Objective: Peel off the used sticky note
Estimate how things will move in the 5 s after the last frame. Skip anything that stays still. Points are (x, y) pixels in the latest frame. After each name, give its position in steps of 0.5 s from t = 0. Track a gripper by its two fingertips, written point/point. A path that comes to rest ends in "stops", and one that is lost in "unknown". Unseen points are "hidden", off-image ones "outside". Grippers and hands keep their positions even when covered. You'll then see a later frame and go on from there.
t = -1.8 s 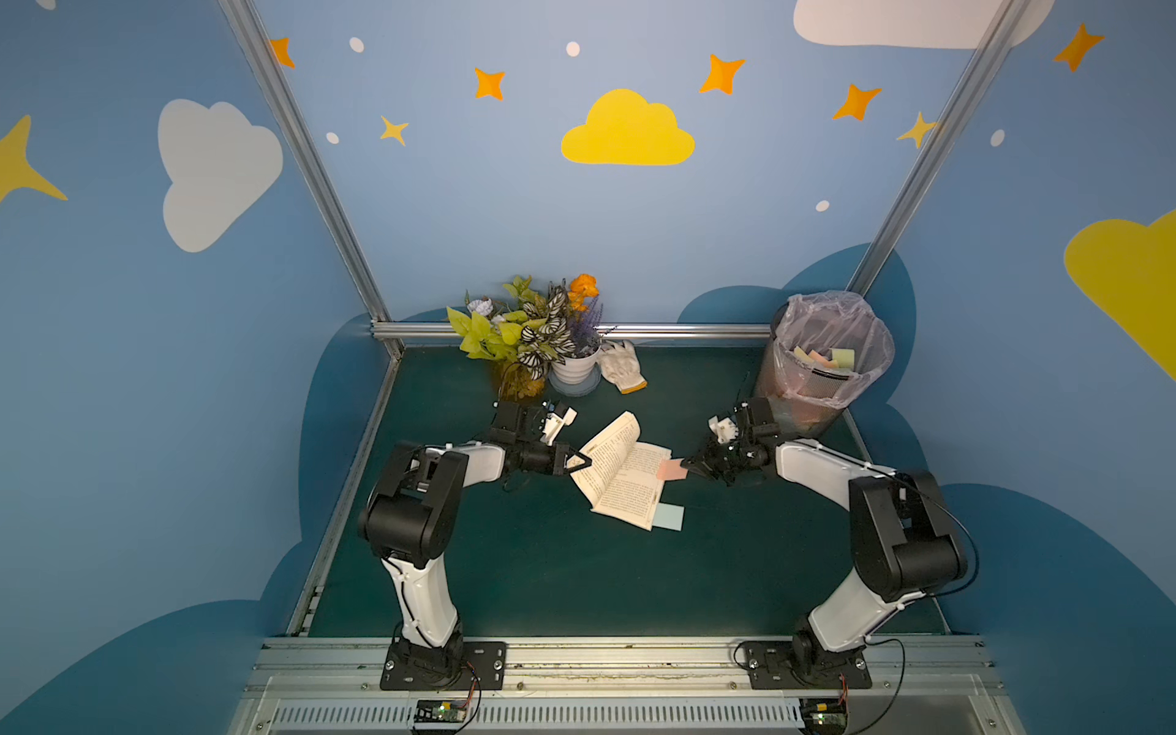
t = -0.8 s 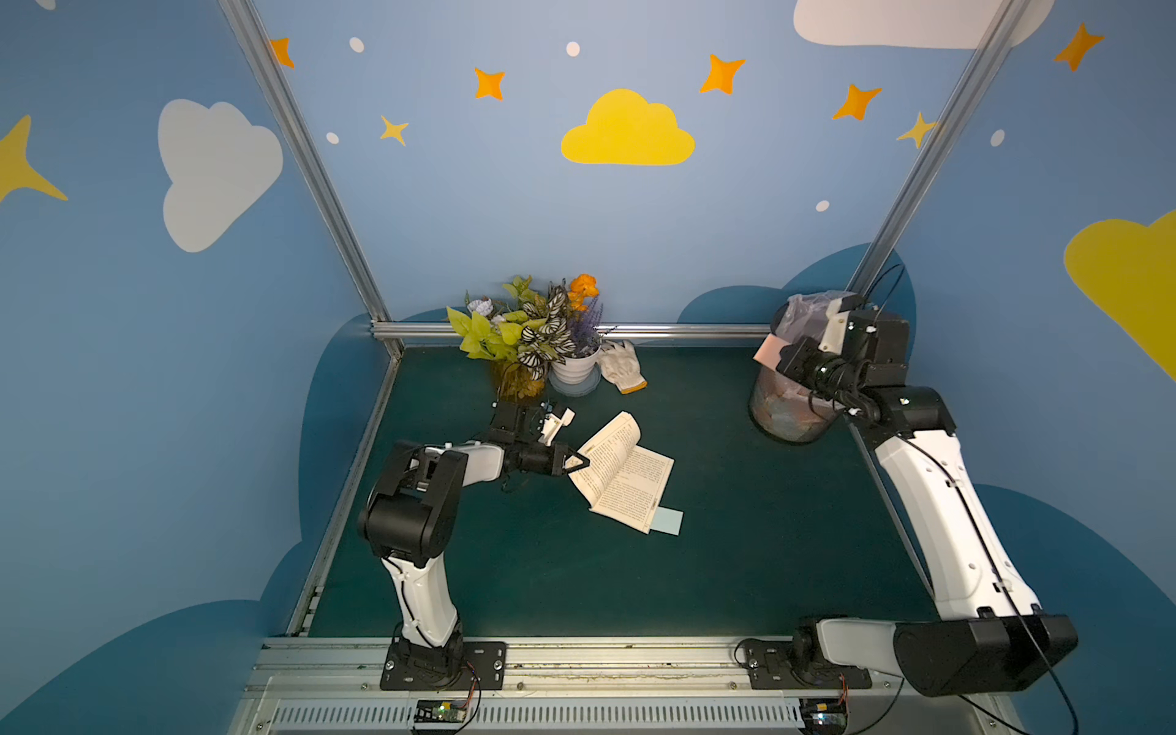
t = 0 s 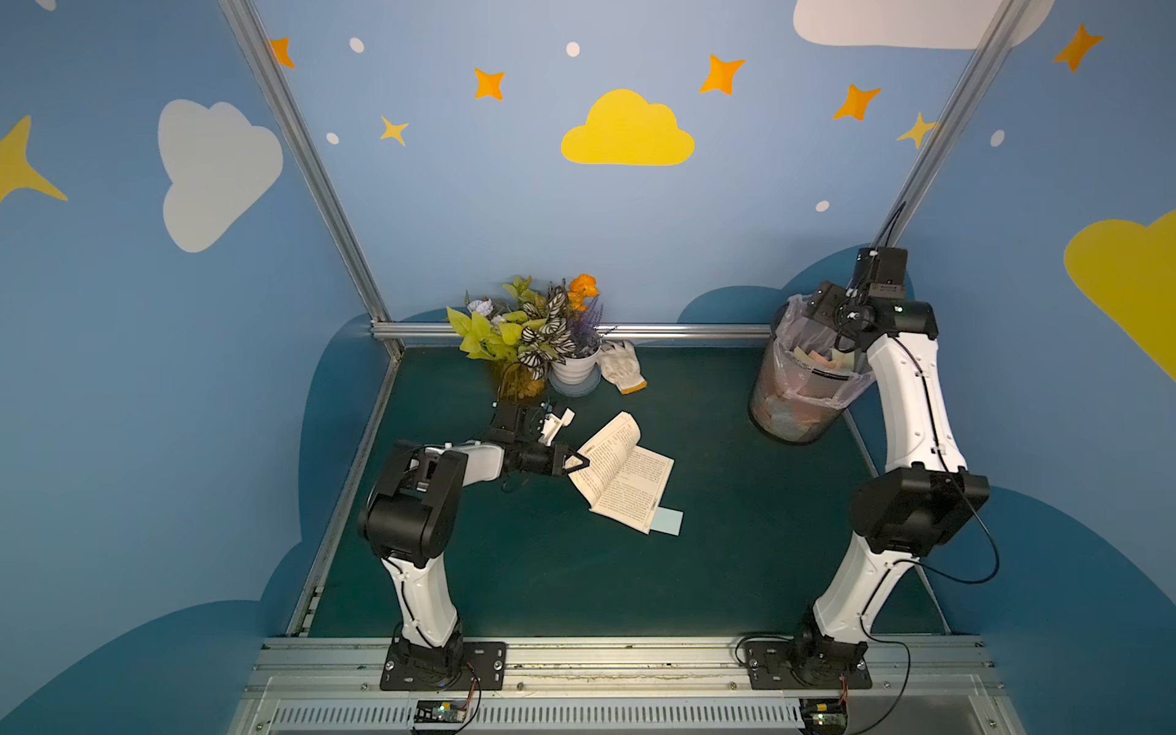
right gripper: (807, 314)/(810, 307) (785, 307)/(805, 279) (730, 394)/(731, 370) (674, 482)/(657, 460) (652, 513)/(625, 491) (654, 515)/(626, 492) (653, 516)/(625, 492) (649, 510)/(619, 484) (650, 499)/(616, 470) (651, 483)/(616, 453) (651, 458)/(617, 427)

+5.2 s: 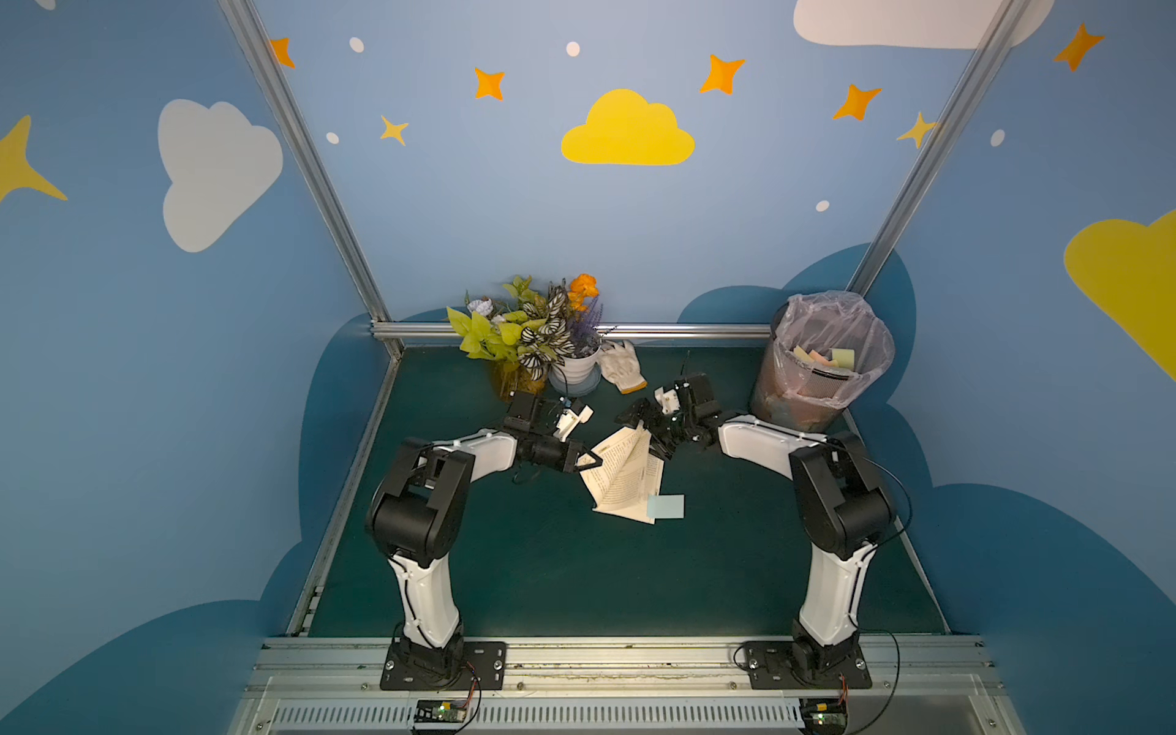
left gripper: (603, 465)/(603, 459) (619, 487)/(621, 481) (627, 483)/(629, 478) (641, 508)/(645, 502) (646, 524)/(650, 519) (635, 503)/(639, 497) (600, 476)/(610, 457) (592, 472)/(605, 454) stops
right gripper: (650, 450)/(617, 417) (652, 452)/(621, 428) (652, 454)/(638, 439) (652, 451)/(636, 438) (650, 449)/(638, 436) (652, 451)/(639, 438) (680, 446)/(660, 424) (684, 494)/(664, 478) (667, 513)/(646, 497) (659, 508)/(638, 492) (657, 501)/(655, 496)

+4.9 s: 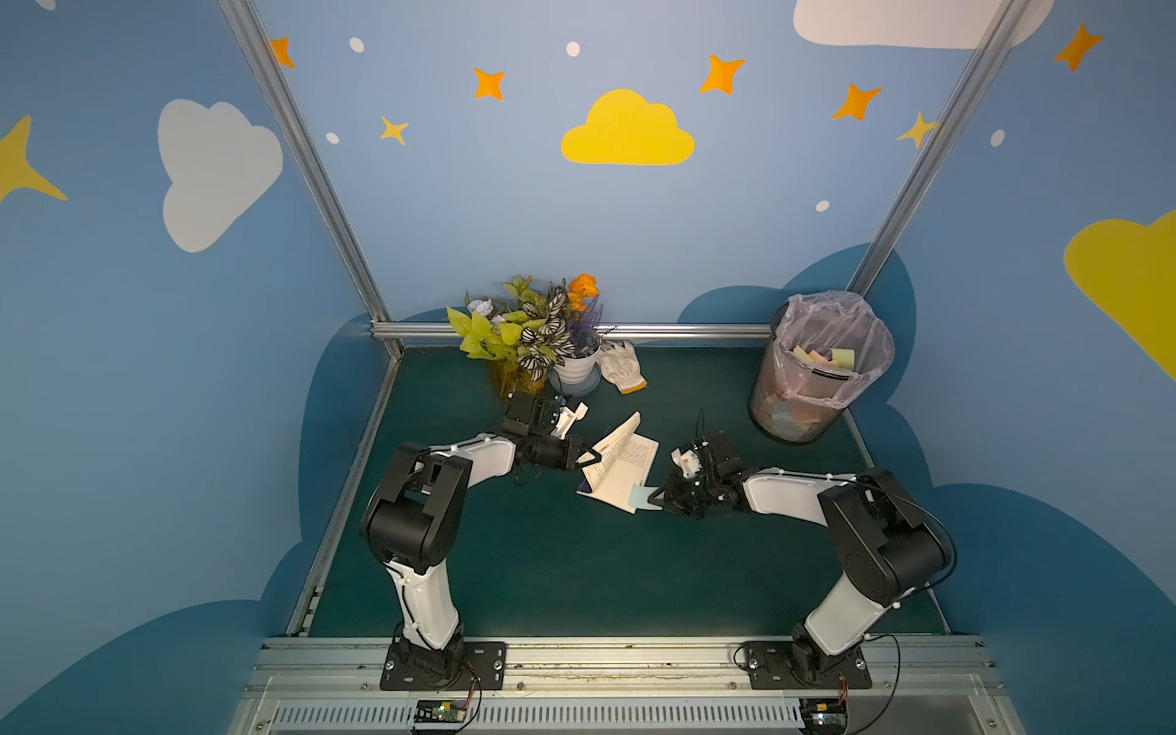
light blue sticky note: (647, 498) (682, 489) (758, 390) hidden hidden (799, 342) hidden hidden hidden hidden hidden
left gripper: (590, 472)/(603, 456) (590, 472)/(603, 456) (606, 482)/(619, 469) (627, 466)/(640, 451) (609, 441)/(625, 424) (586, 435)/(601, 419) (578, 440)/(593, 424) (576, 441)/(591, 425) (564, 445)/(578, 427) (539, 469)/(549, 446) (522, 492)/(529, 462)
right gripper: (650, 503)/(649, 498) (684, 492)/(682, 487) (753, 413)/(755, 406) (798, 355)/(801, 349) (793, 324)/(800, 310) (775, 320)/(788, 292) (746, 336)/(755, 308) (756, 328)/(768, 296) (751, 355)/(757, 326) (739, 410)/(741, 380) (739, 451)/(744, 419)

